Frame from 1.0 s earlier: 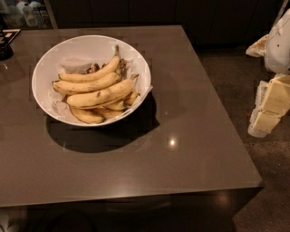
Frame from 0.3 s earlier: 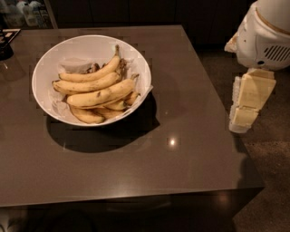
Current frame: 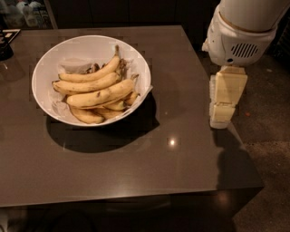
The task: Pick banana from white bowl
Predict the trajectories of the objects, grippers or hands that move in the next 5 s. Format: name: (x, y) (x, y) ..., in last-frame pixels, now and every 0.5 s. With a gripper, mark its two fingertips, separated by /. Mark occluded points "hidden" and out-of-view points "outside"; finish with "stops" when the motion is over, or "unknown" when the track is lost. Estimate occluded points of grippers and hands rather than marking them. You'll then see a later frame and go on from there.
robot gripper: (219, 126)/(217, 97) (202, 122)/(201, 93) (186, 122)/(185, 92) (170, 122)/(170, 94) (155, 123)/(154, 95) (144, 122)/(141, 95) (136, 116)/(133, 91) (130, 110)/(125, 86) (125, 108)/(119, 83) (120, 106)/(113, 83) (116, 106)/(109, 83)

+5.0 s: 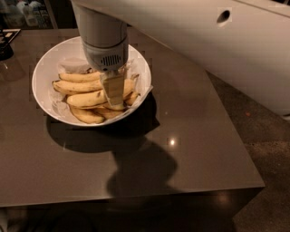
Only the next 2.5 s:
robot gripper: (116, 106)/(109, 83) (117, 108)/(110, 85) (117, 111)/(110, 87) (117, 112)/(110, 90) (116, 108)/(111, 92) (120, 104)/(116, 89)

